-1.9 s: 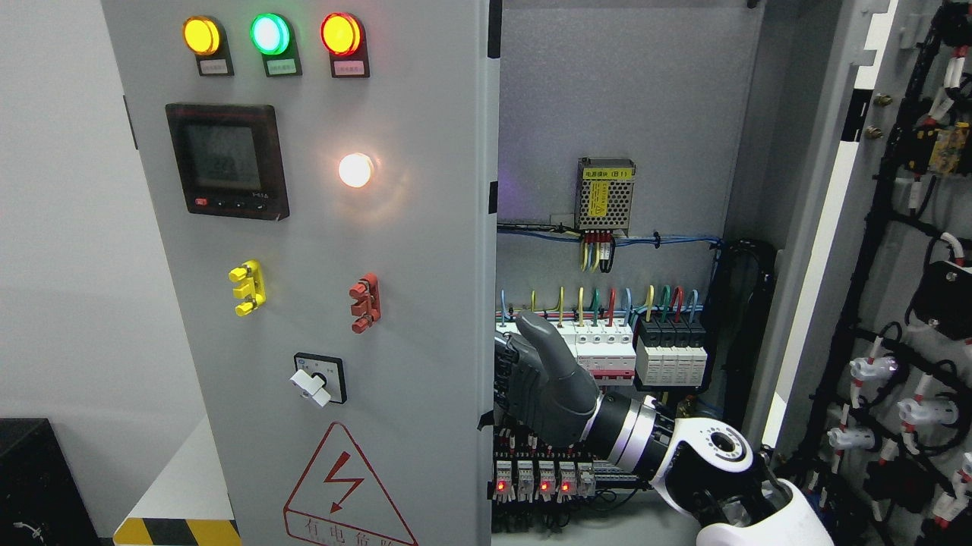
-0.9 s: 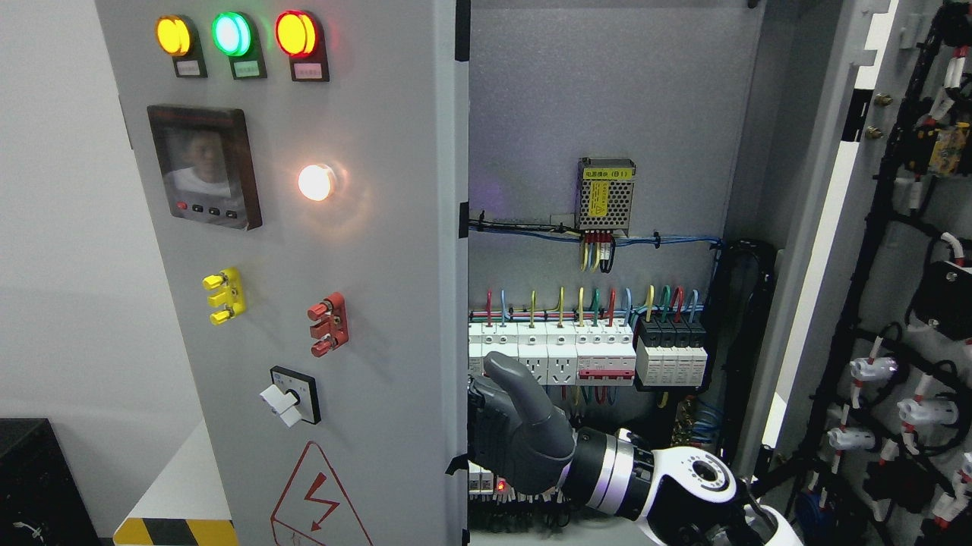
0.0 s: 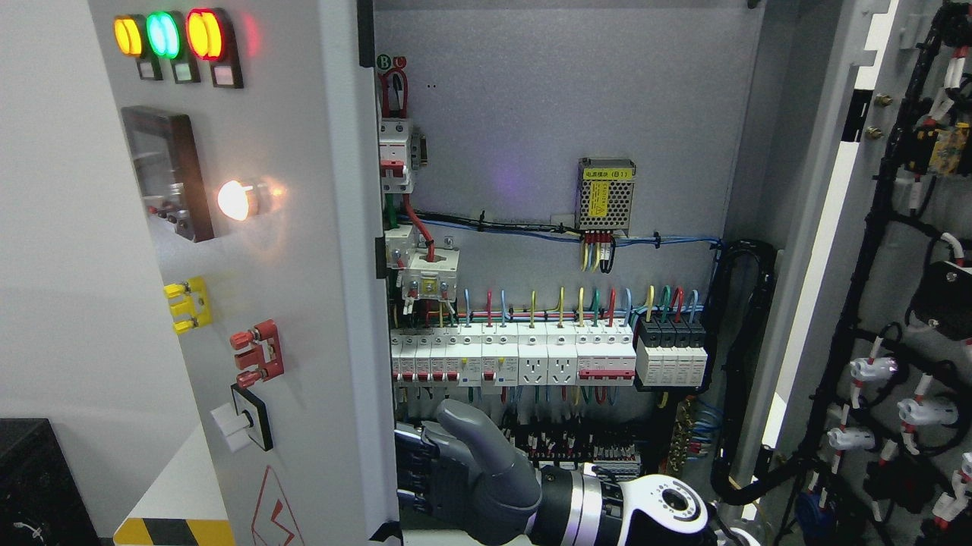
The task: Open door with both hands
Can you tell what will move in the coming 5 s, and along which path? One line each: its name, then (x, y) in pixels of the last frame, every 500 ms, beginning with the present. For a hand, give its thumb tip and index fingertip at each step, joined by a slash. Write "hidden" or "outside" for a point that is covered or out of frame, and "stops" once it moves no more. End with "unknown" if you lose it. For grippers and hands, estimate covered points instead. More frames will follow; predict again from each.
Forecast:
grey cabinet door with indicator lights and meter: (260, 270) (214, 271) (168, 272) (122, 273) (109, 285) (96, 297) stops
right robot hand: (440, 405)/(369, 429) (395, 442)/(304, 467) (349, 480)/(239, 505) (304, 517)/(174, 543) outside outside outside outside (295, 535)/(240, 541) (316, 522)/(243, 529) (410, 495)/(364, 508)

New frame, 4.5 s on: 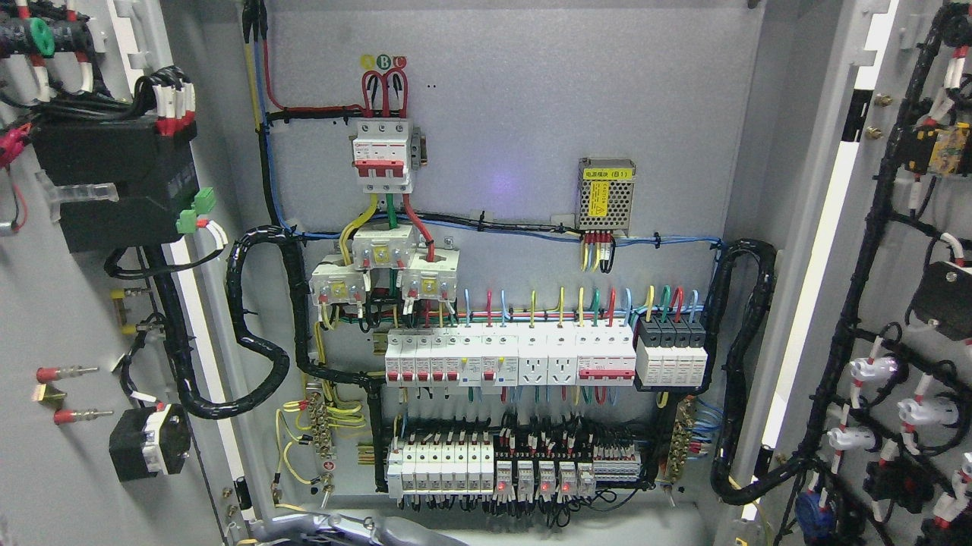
right robot hand: (316, 522)/(243, 529) (412, 494)/(366, 507) (507, 467)/(489, 485) (604, 447)/(602, 468) (693, 438)/(687, 457) (778, 430)/(768, 448) (842, 426)/(829, 444) (859, 426)/(844, 444) (867, 429)/(849, 445) (857, 443)/(842, 458) (850, 455)/(835, 469)

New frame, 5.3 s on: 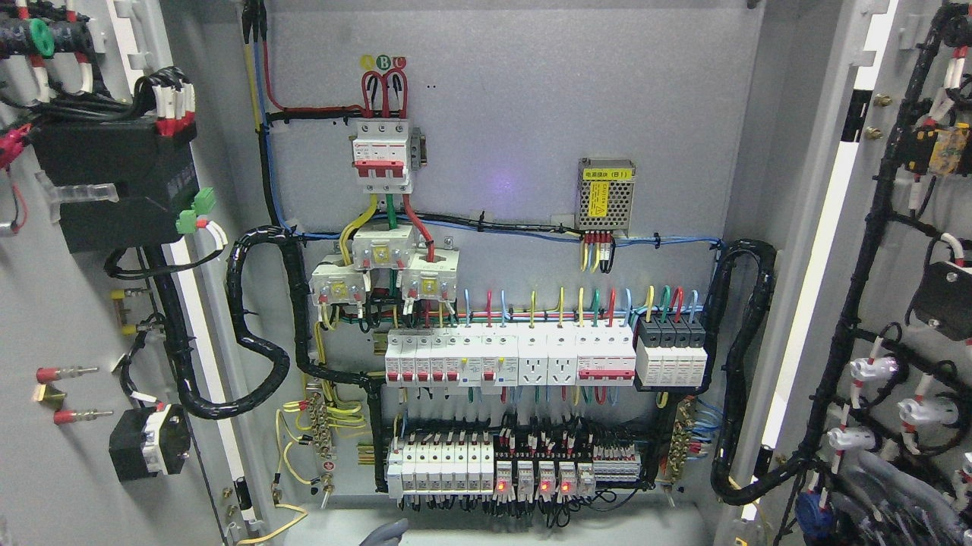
grey cabinet door with indicator lights and meter: (91, 300) (88, 301) (86, 302) (83, 304) (80, 306) (77, 308) (75, 310) (72, 312) stops
left robot hand: (406, 522)/(404, 544) (349, 501)/(349, 530) (293, 481)/(295, 515) (237, 462)/(241, 502) (185, 454)/(192, 495) (133, 446)/(142, 489) (78, 445)/(97, 481) (28, 457)/(58, 479) (2, 467)/(23, 493) (0, 485)/(14, 508) outside
right robot hand: (860, 454)/(840, 466) (876, 451)/(856, 465) (892, 449)/(871, 463) (905, 447)/(884, 463) outside outside outside outside outside outside outside

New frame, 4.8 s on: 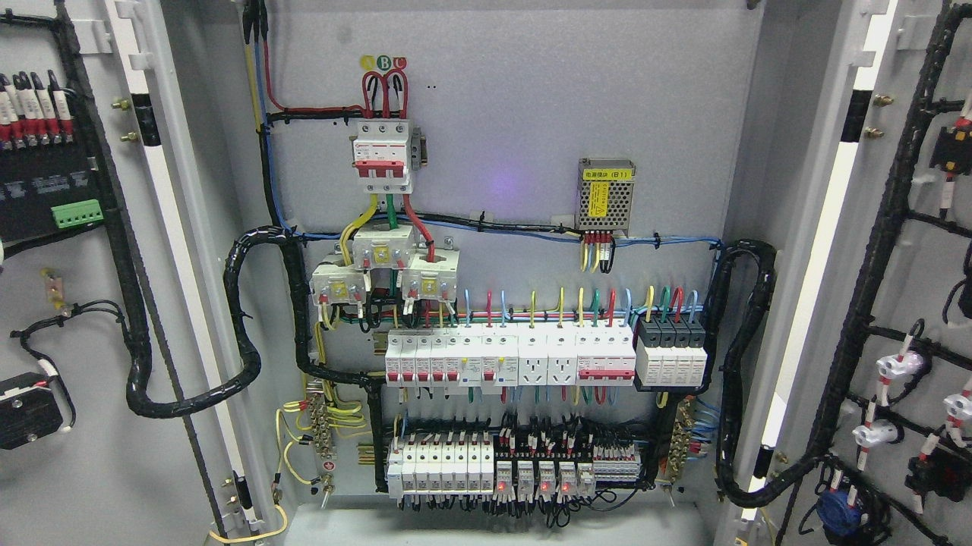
left robot hand: outside outside outside outside outside outside outside outside (7, 459)/(20, 484) (20, 461)/(46, 476) outside

